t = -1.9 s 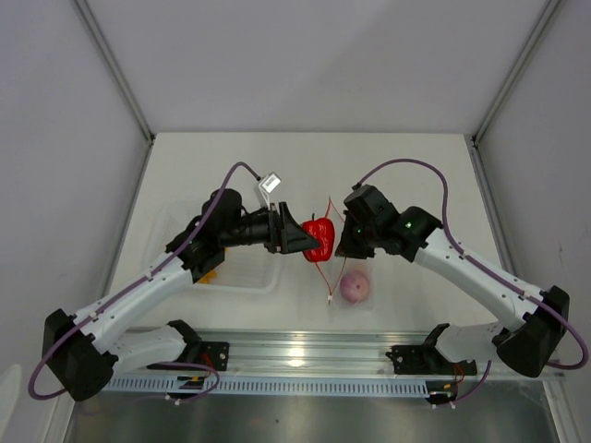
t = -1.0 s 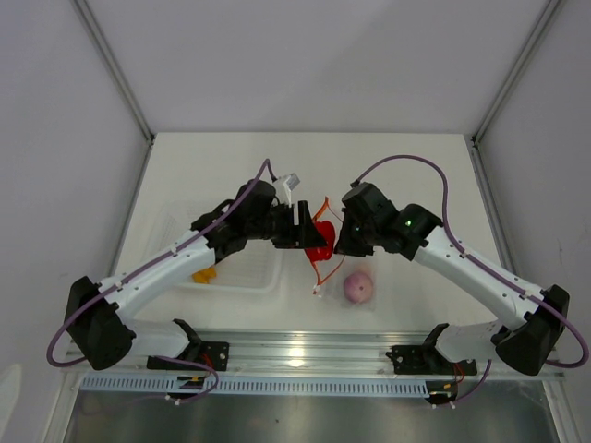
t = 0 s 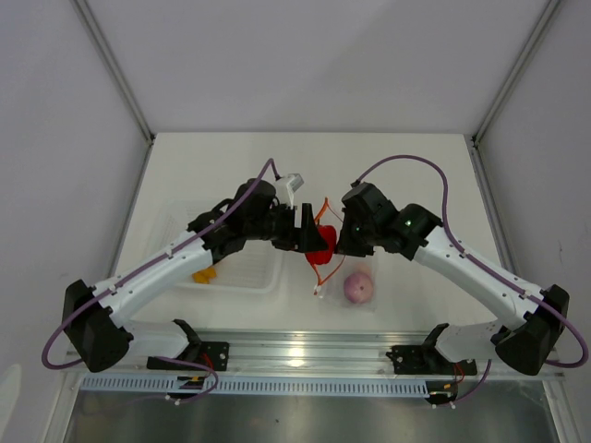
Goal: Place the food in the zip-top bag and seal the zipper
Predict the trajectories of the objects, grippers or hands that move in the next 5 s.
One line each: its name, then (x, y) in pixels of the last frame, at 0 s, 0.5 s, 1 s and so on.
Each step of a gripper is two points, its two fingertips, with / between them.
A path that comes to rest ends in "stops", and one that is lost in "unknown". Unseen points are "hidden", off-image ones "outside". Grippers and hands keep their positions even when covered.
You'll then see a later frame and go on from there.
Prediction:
clear zip-top bag with orange zipper: (344, 260) (342, 260) (347, 242) (352, 242) (353, 245) stops
red bell pepper: (320, 244) (326, 244) (347, 251) (357, 256) (357, 258) (354, 260) stops
robot's left gripper: (307, 243)/(327, 247) (302, 238)/(322, 242) (266, 219)/(286, 224) (215, 222)/(242, 207) (193, 254)/(215, 228) (207, 275)/(218, 245) (212, 271)/(220, 241) (216, 261)/(222, 233) (217, 265)/(222, 238) (215, 267)/(219, 246) (217, 264)/(221, 248)
robot's right gripper: (336, 250)/(336, 250) (341, 246)/(341, 246) (353, 236)/(353, 236) (358, 239)/(358, 239) (358, 242)/(358, 242) (356, 244)/(356, 244) stops

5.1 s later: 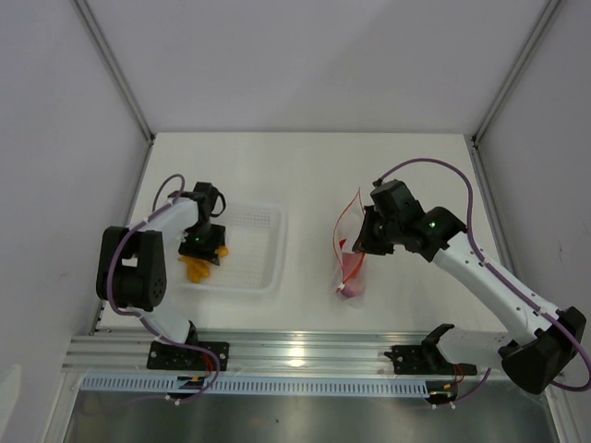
clear zip-top bag with orange zipper: (350, 247) (349, 249) (347, 250) (347, 251) (348, 250) (348, 249) (346, 249) (344, 249) (342, 250) (339, 251) (336, 223)
red bell pepper: (352, 262) (350, 262) (348, 263) (348, 262) (349, 259) (349, 258) (348, 258) (347, 258) (345, 258) (341, 255) (333, 226)
purple onion: (351, 284) (351, 284) (351, 284) (351, 284) (351, 282) (351, 282) (351, 282) (351, 282) (351, 283) (353, 283) (337, 247)
yellow-orange ginger piece: (202, 262) (226, 242) (250, 221) (275, 208) (298, 227) (315, 234) (324, 235) (325, 238) (327, 248) (332, 263) (330, 241)
robot's left gripper: (217, 263)/(222, 247) (224, 251)/(233, 235) (240, 235)/(252, 222) (283, 224)/(282, 221) (302, 250)/(296, 241) (311, 259)/(307, 248) (327, 249)/(325, 234) (327, 250)/(328, 236) (326, 257)/(330, 236) (309, 239)/(318, 234) (285, 240)/(297, 246)
robot's right gripper: (354, 248)/(354, 248) (352, 250)/(352, 250) (350, 251)/(350, 251) (348, 247)/(348, 247) (347, 239)/(347, 239) (345, 238)/(345, 238) (339, 239)/(339, 239) (340, 240)/(340, 240) (340, 240)/(340, 240) (342, 240)/(342, 240) (343, 217)/(343, 217)

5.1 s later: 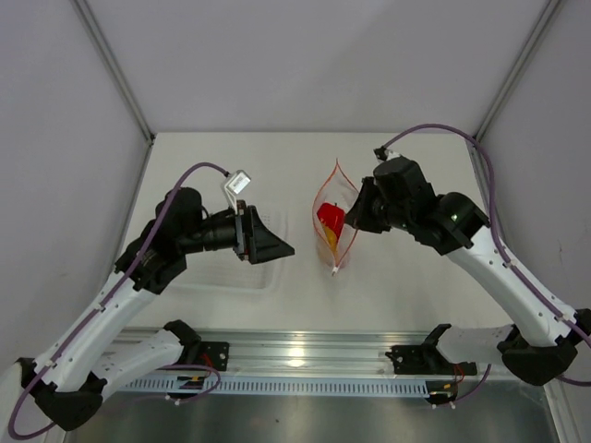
clear zip-top bag with orange zipper: (335, 217) (345, 256) (339, 250) (339, 250) (340, 250) (342, 252) (344, 255) (339, 257) (335, 259) (333, 261) (336, 264)
red bell pepper: (331, 220) (354, 263) (343, 252) (345, 253) (345, 253) (346, 255) (347, 258) (342, 265) (338, 272) (335, 278) (338, 281)
purple onion: (333, 240) (359, 293) (348, 285) (346, 286) (346, 285) (346, 289) (345, 293) (342, 296) (338, 299) (336, 302) (340, 305)
yellow-orange ginger piece: (330, 236) (342, 273) (336, 265) (335, 265) (336, 265) (338, 267) (340, 269) (335, 267) (331, 265) stops
robot's left gripper: (284, 243)/(294, 250) (289, 254)/(300, 263) (300, 270)/(313, 286) (310, 263)/(327, 277) (319, 270)/(333, 282) (325, 273)/(332, 279) (329, 270)/(330, 271) (318, 236)/(319, 237) (326, 244)/(327, 244) (335, 243)/(336, 243) (341, 243)/(342, 244)
robot's right gripper: (346, 218)/(346, 218) (350, 242)/(350, 242) (349, 238)/(349, 238) (346, 240)/(346, 240) (347, 240)/(347, 240) (348, 240)/(348, 240) (338, 233)/(360, 242) (357, 222)/(387, 232) (336, 262)/(359, 259) (316, 264)/(341, 256) (332, 252)/(351, 248)

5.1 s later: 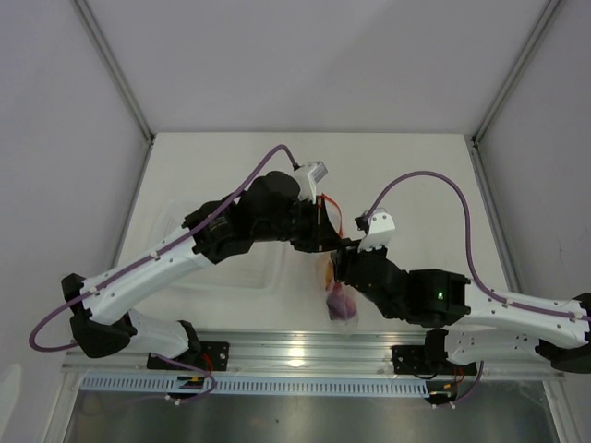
clear zip-top bag with orange zipper: (336, 264) (341, 266) (346, 268) (340, 289) (325, 315) (319, 311) (316, 306) (299, 296) (306, 304) (312, 299) (309, 305)
red bell pepper: (338, 281) (339, 280) (340, 278) (334, 303) (321, 333) (319, 327) (311, 321) (300, 310) (307, 323) (320, 311) (311, 320)
purple onion: (341, 305) (348, 306) (356, 306) (362, 320) (358, 337) (357, 331) (347, 326) (338, 307) (346, 320) (356, 307) (348, 328)
yellow-orange ginger piece: (330, 268) (333, 264) (336, 259) (323, 286) (303, 319) (301, 315) (293, 306) (278, 302) (283, 311) (294, 306) (288, 304)
robot's left gripper: (342, 244)/(342, 244) (348, 242)/(350, 242) (303, 233)/(332, 238) (295, 230)/(308, 264) (311, 264)/(304, 306) (317, 264)/(313, 301) (315, 286)/(315, 286) (315, 285)/(315, 285) (316, 290)/(316, 290) (316, 264)/(317, 289) (324, 252)/(326, 279)
robot's right gripper: (333, 252)/(351, 248) (340, 246)/(340, 246) (349, 247)/(349, 247) (327, 279)/(327, 279) (322, 300)/(322, 300) (320, 303)/(320, 303) (322, 283)/(327, 278) (335, 274)/(348, 264) (327, 274)/(327, 274) (328, 280)/(328, 280) (318, 287)/(318, 287)

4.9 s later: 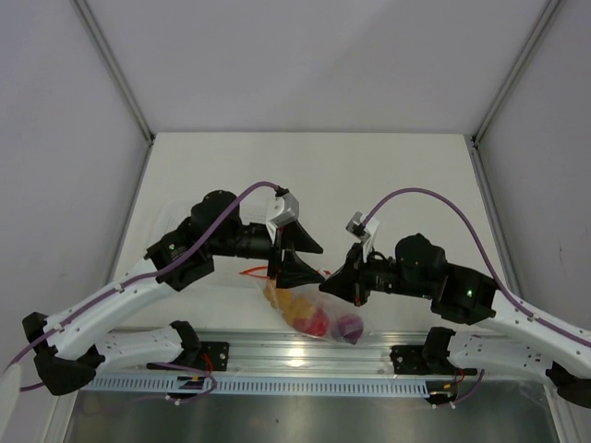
clear zip-top bag with orange zipper: (309, 305) (309, 305) (311, 306) (314, 306) (339, 310) (317, 309) (303, 310) (305, 310) (301, 311) (315, 310) (339, 305)
red bell pepper: (311, 320) (312, 320) (311, 323) (318, 321) (353, 324) (325, 324) (307, 324) (306, 326) (306, 326) (317, 326) (343, 319)
purple onion: (348, 328) (349, 328) (348, 332) (355, 325) (388, 315) (361, 319) (344, 322) (344, 328) (344, 323) (355, 327) (381, 317)
yellow-orange ginger piece: (288, 304) (288, 304) (288, 305) (293, 305) (320, 316) (295, 314) (281, 313) (281, 311) (279, 314) (290, 311) (314, 308)
robot's left gripper: (323, 252)/(325, 278) (326, 259)/(326, 278) (326, 267)/(326, 280) (326, 273)/(326, 273) (327, 273)/(327, 273) (327, 277)/(327, 277) (325, 279)/(325, 279) (323, 282)/(323, 282) (322, 282)/(322, 282) (323, 276)/(323, 276) (325, 274)/(325, 274)
robot's right gripper: (319, 286)/(319, 286) (317, 289)/(317, 289) (317, 288)/(317, 288) (318, 286)/(318, 286) (332, 277)/(332, 277) (315, 289)/(320, 281) (313, 289)/(315, 286) (318, 284)/(318, 284) (313, 287)/(313, 287) (322, 283)/(322, 283) (332, 274)/(332, 274)

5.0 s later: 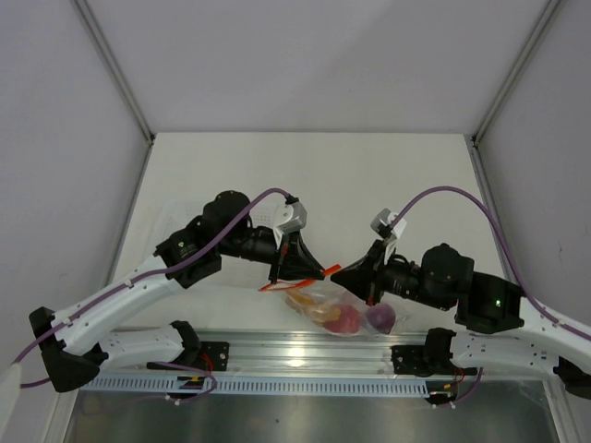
clear zip-top bag with orange zipper: (338, 305) (349, 304) (345, 298) (307, 300) (307, 310) (305, 312) (310, 309) (326, 295) (344, 291) (359, 286) (361, 282)
red bell pepper: (342, 318) (356, 322) (349, 313) (303, 313) (308, 323) (303, 325) (309, 322) (332, 303) (341, 309) (355, 304) (354, 300)
purple onion: (380, 317) (393, 317) (386, 311) (338, 313) (345, 321) (341, 322) (346, 318) (368, 297) (379, 303) (393, 300) (392, 298)
yellow-orange ginger piece: (313, 307) (324, 311) (320, 302) (280, 301) (284, 312) (280, 315) (285, 312) (307, 301) (318, 299) (334, 293) (336, 287)
robot's left gripper: (325, 275)/(325, 275) (325, 275)/(325, 275) (319, 281)/(319, 281) (314, 283)/(314, 283) (312, 288)/(312, 288) (312, 288)/(312, 288) (313, 288)/(313, 288) (316, 281)/(316, 281) (312, 273)/(312, 273) (310, 276)/(310, 276) (306, 272)/(306, 272)
robot's right gripper: (331, 275)/(331, 275) (341, 268)/(341, 268) (339, 274)/(342, 270) (318, 299)/(330, 280) (310, 295)/(317, 283) (314, 299)/(317, 291) (316, 293)/(316, 293) (339, 271)/(339, 271) (366, 259)/(366, 259) (387, 256)/(387, 256) (391, 253)/(391, 253)

